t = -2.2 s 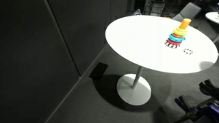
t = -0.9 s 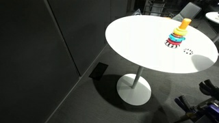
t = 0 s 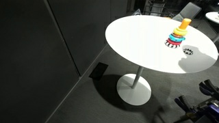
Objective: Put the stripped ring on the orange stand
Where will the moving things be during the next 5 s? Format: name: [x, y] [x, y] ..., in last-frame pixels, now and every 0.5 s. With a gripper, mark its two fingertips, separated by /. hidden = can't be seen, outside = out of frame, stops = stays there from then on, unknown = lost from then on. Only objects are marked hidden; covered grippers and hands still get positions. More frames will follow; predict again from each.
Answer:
black robot gripper: outside [211, 29]/[218, 30] [208, 33]/[218, 34] [205, 37]/[218, 38] [195, 42]/[211, 42] [189, 45]/[204, 45] [184, 48]/[198, 48] [181, 50]/[195, 50] [181, 51]/[194, 51] [182, 50]/[193, 51] [184, 47]/[193, 48]

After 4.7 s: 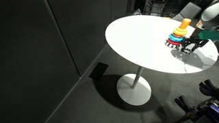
black and white striped ring: [187, 51] [190, 44] [195, 33] [198, 25] [198, 19] [196, 16] [192, 15] [189, 16] [188, 18] [187, 20] [185, 23]
black robot gripper: [182, 50]/[192, 51] [185, 43]/[195, 45] [191, 31]/[201, 33] [193, 23]/[203, 25] [193, 17]/[203, 19] [191, 14]/[200, 16] [187, 13]/[197, 16] [184, 14]/[194, 17] [183, 15]/[193, 18] [182, 16]/[193, 19] [182, 17]/[195, 19]

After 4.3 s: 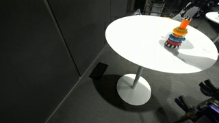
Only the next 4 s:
black and white striped ring: [187, 18] [186, 22] [184, 25] [183, 29] stops
black robot gripper: [182, 16]/[192, 19] [182, 17]/[194, 19] [182, 17]/[196, 19] [182, 17]/[198, 20] [187, 16]/[204, 19] [192, 15]/[209, 19] [199, 16]/[215, 20] [209, 19]/[218, 23] [217, 18]/[218, 23]

